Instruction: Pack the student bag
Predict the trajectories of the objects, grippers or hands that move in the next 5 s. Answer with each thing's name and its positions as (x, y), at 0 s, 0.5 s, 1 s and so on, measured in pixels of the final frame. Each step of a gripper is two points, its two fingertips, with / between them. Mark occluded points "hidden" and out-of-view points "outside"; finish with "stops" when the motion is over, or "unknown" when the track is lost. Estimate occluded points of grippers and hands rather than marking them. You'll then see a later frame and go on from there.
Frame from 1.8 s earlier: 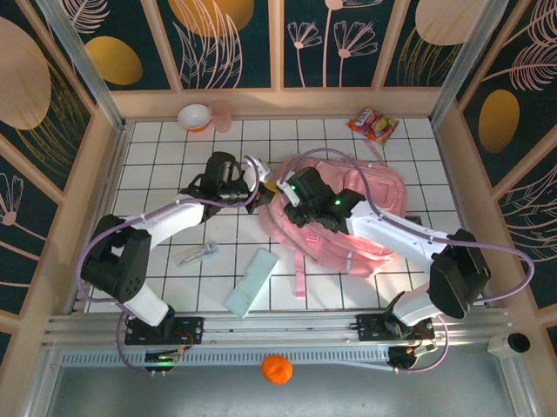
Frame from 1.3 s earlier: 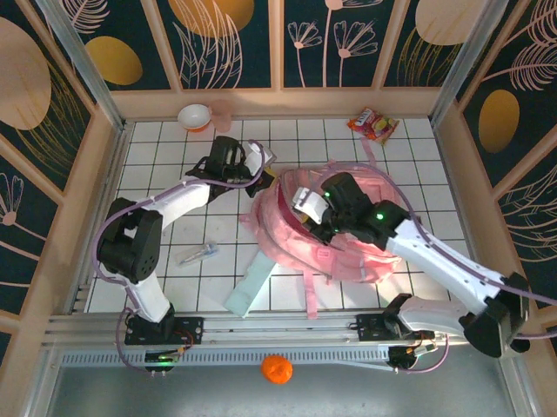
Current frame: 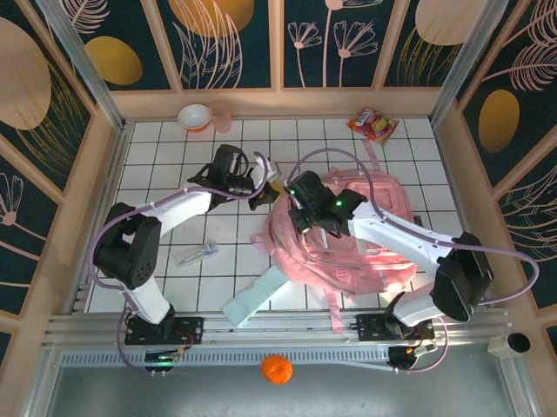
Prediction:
pink backpack: (339, 232) (319, 227) (314, 223) (307, 202) (300, 181) (301, 177) (304, 179) (300, 179) (295, 179) (296, 179) (299, 185)
robot's left gripper: (281, 192)/(281, 192) (259, 183)/(259, 183) (259, 178)/(259, 178) (258, 179)/(258, 179) (260, 192)/(260, 192) (261, 194)/(261, 194) (251, 189)/(251, 189) (233, 167)/(233, 167) (237, 166)/(237, 166) (236, 167)/(236, 167) (247, 148)/(247, 148)
robot's right gripper: (302, 212)/(302, 212) (324, 201)/(333, 198) (316, 250)/(327, 256) (343, 228)/(352, 237) (314, 158)/(331, 158) (276, 209)/(285, 192) (295, 196)/(295, 196) (304, 210)/(304, 210) (276, 198)/(286, 178) (279, 187)/(279, 187) (291, 173)/(291, 173)

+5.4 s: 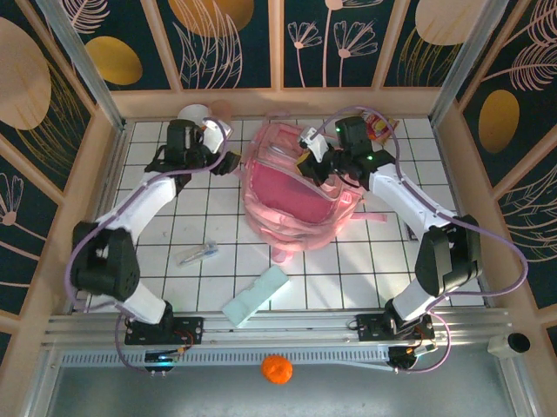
pink backpack: (300, 186) (301, 186) (301, 186) (302, 185) (305, 184) (308, 183) (309, 182) (309, 182) (312, 182) (313, 185) (313, 189)
mint green pencil case: (256, 295) (256, 295) (256, 295) (258, 294) (265, 291) (271, 289) (274, 289) (271, 280) (274, 250) (281, 218) (288, 191)
robot's left gripper: (219, 140)/(237, 154) (252, 216)/(264, 237) (258, 253)/(275, 278) (255, 265)/(273, 289) (260, 267)/(277, 290) (273, 243)/(293, 266) (265, 263)/(284, 287) (268, 274)/(279, 288) (279, 258)/(284, 264) (280, 196)/(286, 196) (287, 188)/(295, 182)
robot's right gripper: (296, 165)/(297, 165) (300, 160)/(300, 160) (299, 162)/(300, 161) (299, 162)/(299, 162) (298, 163)/(298, 163) (305, 158)/(306, 158) (309, 156)/(309, 156) (309, 156)/(310, 156) (313, 154)/(313, 154) (314, 150)/(314, 150) (309, 151)/(310, 151)

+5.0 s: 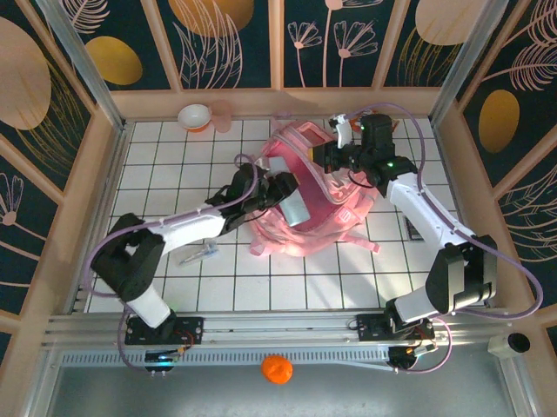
pink backpack: (313, 189) (312, 190) (310, 191) (309, 192) (309, 192) (309, 192) (309, 192) (311, 194) (316, 199) (321, 205) (327, 211)
mint green pencil case: (288, 191) (299, 187) (309, 184) (318, 181) (318, 181) (318, 181) (318, 181) (318, 181) hidden hidden hidden
clear plastic stationery case: (197, 254) (197, 254) (197, 254) (197, 254) (197, 254) (197, 254) (211, 232) (232, 201) hidden hidden hidden
robot's left gripper: (287, 188)/(296, 181) (276, 176)/(288, 166) (230, 196)/(242, 181) (203, 251)/(207, 226) (202, 260)/(204, 236) (205, 262)/(206, 243) (211, 242)/(212, 231) (254, 198)/(259, 188) (270, 189)/(289, 169) (219, 177)/(238, 167) (247, 180)/(259, 204)
robot's right gripper: (309, 151)/(310, 151) (309, 151)/(310, 151) (311, 153)/(311, 153) (310, 153)/(310, 153) (310, 153)/(311, 153) (312, 152)/(312, 151) (312, 151)/(312, 151) (311, 149)/(311, 149) (311, 148)/(311, 148) (308, 190)/(308, 189) (325, 215)/(325, 215)

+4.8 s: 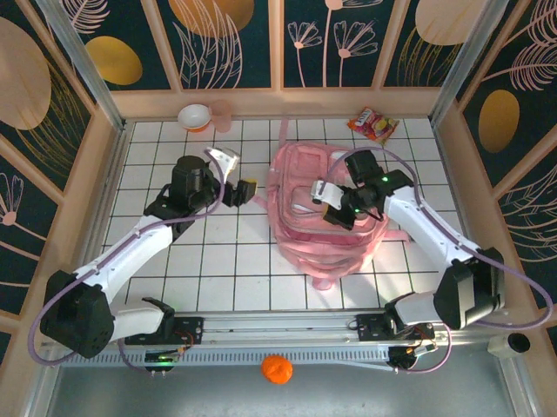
pink backpack: (326, 208) (327, 214) (327, 215) (323, 215) (319, 215) (318, 215) (316, 210) (305, 196) (297, 189) (300, 191) (304, 194)
robot's left gripper: (233, 168)/(254, 180) (264, 180)/(267, 205) (277, 193)/(275, 206) (274, 203)/(274, 203) (264, 201)/(264, 201) (263, 199)/(263, 199) (264, 201)/(264, 201) (260, 212)/(260, 212) (280, 228)/(280, 229) (274, 206)/(278, 231) (281, 199)/(281, 215)
robot's right gripper: (323, 217)/(323, 216) (326, 221)/(326, 221) (326, 223)/(326, 222) (325, 221)/(325, 221) (315, 225)/(319, 213) (303, 231)/(315, 234) (295, 243)/(300, 251) (298, 223)/(300, 226) (303, 213)/(305, 216) (319, 204)/(320, 205) (317, 200)/(318, 201)

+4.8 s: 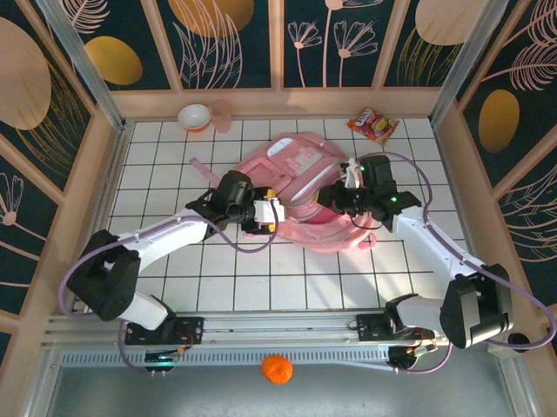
pink backpack: (304, 193) (305, 195) (307, 196) (311, 196) (306, 194) (296, 192) (293, 192) (293, 192) (290, 192) (285, 193) (283, 202)
robot's left gripper: (273, 198)/(274, 223) (290, 207)/(290, 208) (298, 219)/(298, 219) (301, 217)/(301, 217) (297, 213)/(297, 213) (270, 207)/(270, 207) (243, 180)/(259, 186) (253, 215)/(265, 204) (266, 221)/(267, 220) (246, 210)/(246, 210) (218, 185)/(234, 175)
robot's right gripper: (315, 199)/(316, 200) (334, 198)/(342, 202) (324, 231)/(337, 237) (319, 228)/(327, 231) (330, 224)/(330, 224) (307, 233)/(307, 233) (284, 233)/(284, 233) (282, 237)/(282, 237) (281, 239)/(281, 239) (300, 234)/(300, 234) (260, 239)/(260, 239)

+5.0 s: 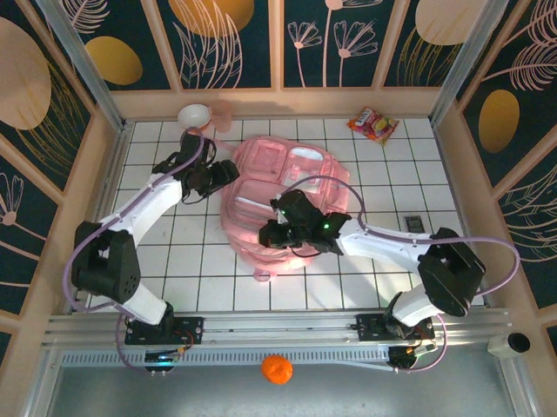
robot's left gripper: (218, 185)/(234, 176) (230, 227)/(243, 212) (238, 210)/(238, 210) (227, 210)/(230, 207) (222, 175)/(238, 181) (251, 201)/(251, 222) (257, 204)/(254, 221) (265, 188)/(265, 188) (268, 189)/(268, 189) (268, 186)/(268, 186) (270, 185)/(270, 185)
robot's right gripper: (260, 239)/(260, 239) (251, 234)/(251, 234) (270, 232)/(270, 232) (318, 214)/(318, 214) (301, 219)/(310, 222) (301, 218)/(310, 220) (300, 219)/(308, 221) (291, 228)/(301, 228) (285, 216)/(296, 215) (286, 216)/(286, 216) (282, 213)/(287, 212)

